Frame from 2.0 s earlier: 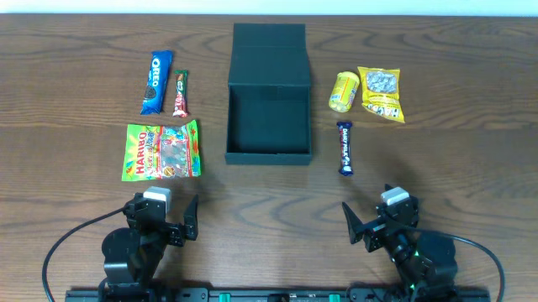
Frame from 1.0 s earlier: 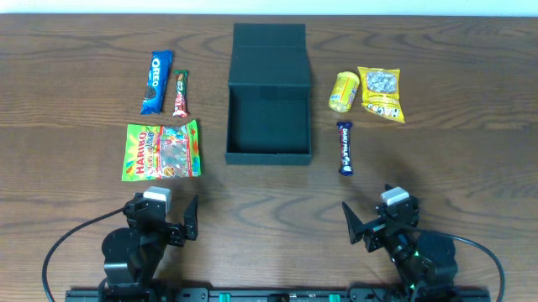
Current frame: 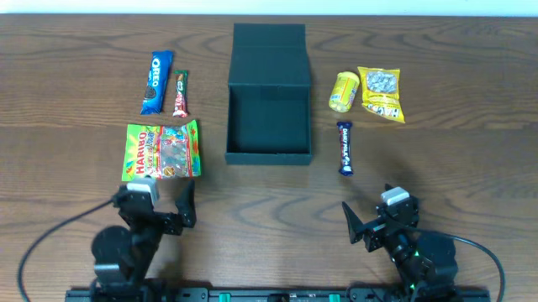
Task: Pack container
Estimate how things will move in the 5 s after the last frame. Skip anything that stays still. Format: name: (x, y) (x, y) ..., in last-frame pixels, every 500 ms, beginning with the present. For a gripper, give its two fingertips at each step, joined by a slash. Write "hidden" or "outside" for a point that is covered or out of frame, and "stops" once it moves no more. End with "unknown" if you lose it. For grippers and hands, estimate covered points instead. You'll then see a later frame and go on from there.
green Haribo candy bag: (161, 152) (161, 152) (161, 152) (164, 151) (166, 150) (195, 138) (243, 120) (263, 121) stops
left gripper: (123, 186)/(192, 180) (131, 157)/(188, 156) (136, 148)/(186, 147) (148, 149)/(180, 148) (154, 149)/(176, 149) (185, 136)/(200, 142) (237, 113)/(241, 131) (257, 103)/(257, 135) (241, 91)/(252, 124) (214, 101)/(247, 124) (171, 114)/(224, 122)
right gripper: (344, 203)/(388, 185) (344, 203)/(388, 185) (344, 203)/(388, 185) (344, 203)/(388, 185) (344, 203)/(388, 185) (344, 203)/(388, 185) (344, 203)/(388, 185) (344, 203)/(388, 185) (344, 203)/(388, 185) (342, 202)/(384, 184) (336, 192)/(372, 177)

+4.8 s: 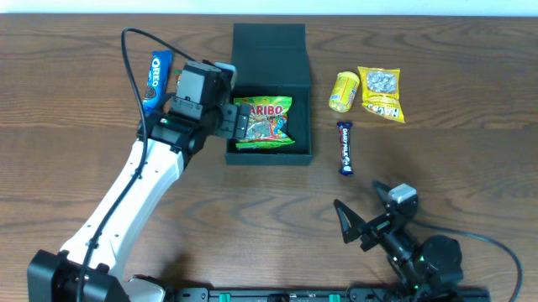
blue Oreo pack: (156, 82) hidden (156, 82) (156, 82) (156, 82) (156, 83) (151, 59) (205, 54) (276, 92) (298, 116) (296, 122)
left gripper: (190, 121)/(241, 134) (144, 103)/(197, 105) (133, 75)/(186, 75) (131, 80)/(169, 80) (138, 87)/(171, 89) (145, 89)/(168, 92) (143, 67)/(160, 69) (196, 62)/(215, 65) (266, 95)/(287, 97) (288, 117)/(309, 118) (279, 111)/(324, 115)
right gripper: (335, 200)/(375, 181) (337, 178)/(367, 170) (334, 106)/(366, 97) (332, 87)/(365, 77) (330, 86)/(362, 77) (335, 84)/(366, 78) (358, 72)/(384, 71) (404, 64)/(427, 65) (428, 63)/(450, 64) stops

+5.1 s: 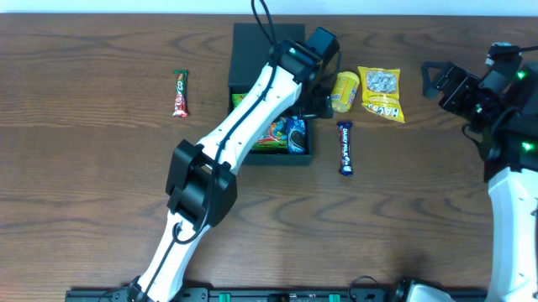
yellow snack bag: (382, 94) (382, 94) (382, 94) (386, 90) (374, 84) (300, 74) (261, 88) (256, 101) (258, 103) (259, 108) (259, 110)
left gripper: (277, 109)/(328, 113) (185, 30)/(238, 30) (147, 30)/(196, 27) (147, 30)/(197, 27) (143, 30)/(194, 26) (125, 28)/(174, 21) (112, 27)/(160, 18) stops
right gripper: (424, 64)/(447, 65) (367, 102)/(370, 74) (368, 75)/(405, 84) (372, 89)/(400, 94) (365, 94)/(382, 94) (307, 90)/(302, 72) (272, 103)/(263, 79) (267, 113)/(261, 90) (270, 111)/(263, 91) (272, 107)/(262, 91) (271, 109)/(259, 94)

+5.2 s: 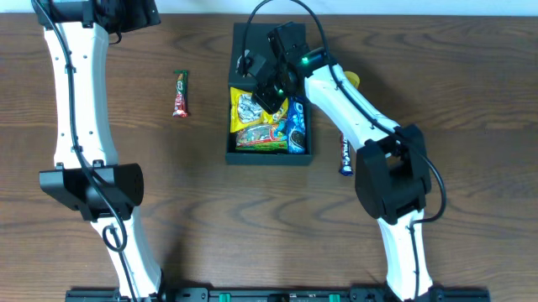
small yellow canister: (344, 91) hidden hidden (344, 91) (344, 91) (344, 91) (340, 83) (315, 63) (257, 107) (248, 128) (250, 143)
left gripper: (108, 27)/(156, 18) (108, 27)/(156, 18) (108, 27)/(156, 18) (108, 27)/(156, 18) (109, 27)/(158, 18) (109, 27)/(158, 18) (109, 27)/(158, 18) (106, 27)/(155, 18) (92, 25)/(140, 14) stops
right gripper: (271, 111)/(258, 96) (274, 107)/(261, 92) (279, 83)/(287, 80) (284, 59)/(313, 67) (322, 60)/(367, 83) (325, 78)/(368, 103) (328, 81)/(356, 92) (306, 71)/(331, 63) (258, 122)/(268, 98) (250, 139)/(256, 117) (251, 141)/(258, 114)

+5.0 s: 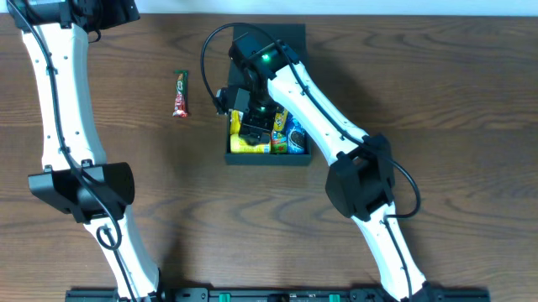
red and green KitKat bar: (181, 93) (181, 93) (181, 93) (181, 93) (181, 93) (181, 94) (194, 67) (243, 71) (296, 106) (288, 128) (288, 128)
left gripper: (87, 25)/(135, 14) (104, 36)/(150, 28) (145, 70)/(188, 70) (159, 95)/(195, 98) (165, 107)/(192, 108) (173, 109)/(187, 110) (185, 84)/(201, 84) (235, 84)/(252, 85) (289, 110)/(312, 112) (263, 97)/(311, 98) (185, 43)/(230, 38)
right gripper: (251, 141)/(258, 114) (270, 94)/(277, 71) (303, 69)/(340, 55) (310, 64)/(354, 52) (310, 64)/(354, 52) (312, 63)/(356, 52) (351, 54)/(396, 53) (386, 44)/(435, 53) (403, 38)/(454, 53) (391, 50)/(442, 60) (343, 92)/(383, 86)

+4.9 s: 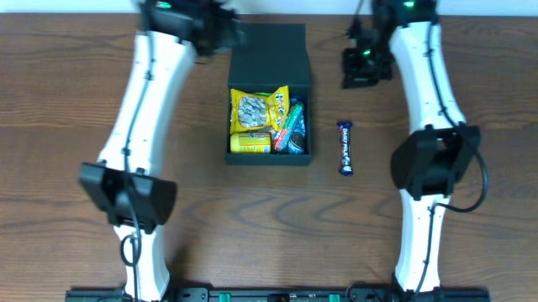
dark blue Dairy Milk bar: (345, 148) (345, 148) (343, 147) (334, 136) (313, 110) (301, 121) (307, 125) stops
left gripper: (193, 44)/(241, 40) (150, 42)/(187, 29) (141, 42)/(177, 27) (141, 42)/(177, 27) (141, 40)/(177, 25) (141, 40)/(177, 25) (141, 40)/(177, 25) (148, 37)/(166, 27) (180, 69)/(192, 57) (201, 77)/(212, 69) (214, 82)/(224, 75)
right gripper: (346, 84)/(387, 77) (329, 123)/(368, 123) (327, 136)/(357, 137) (328, 118)/(344, 119) (306, 89)/(324, 89) (287, 101)/(313, 103) (276, 104)/(324, 107) (313, 52)/(353, 57) (333, 79)/(346, 82) (318, 68)/(327, 75) (309, 62)/(316, 70)

